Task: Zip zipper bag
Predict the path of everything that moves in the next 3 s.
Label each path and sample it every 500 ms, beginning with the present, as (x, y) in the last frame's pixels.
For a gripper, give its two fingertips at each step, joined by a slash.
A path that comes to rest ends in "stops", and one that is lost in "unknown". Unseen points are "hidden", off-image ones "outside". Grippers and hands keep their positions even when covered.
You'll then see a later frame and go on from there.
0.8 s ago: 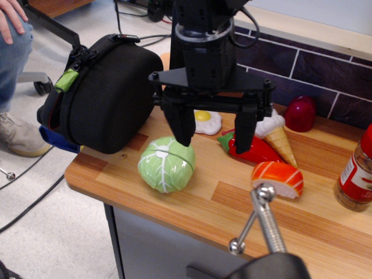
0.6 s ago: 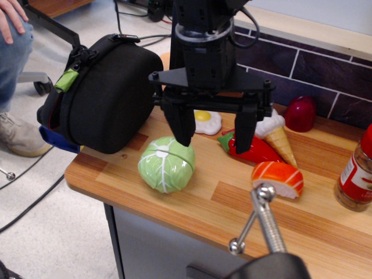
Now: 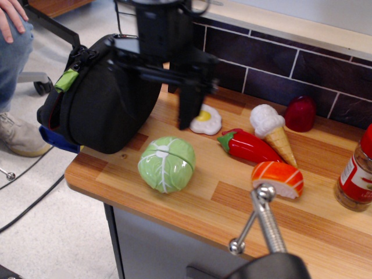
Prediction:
black robot gripper: (134, 119)/(184, 128) (76, 77)/(115, 94) (39, 73)/(73, 93) (35, 85)/(66, 104) (48, 90)/(76, 105) (57, 94)/(70, 101) (38, 112)/(45, 117)

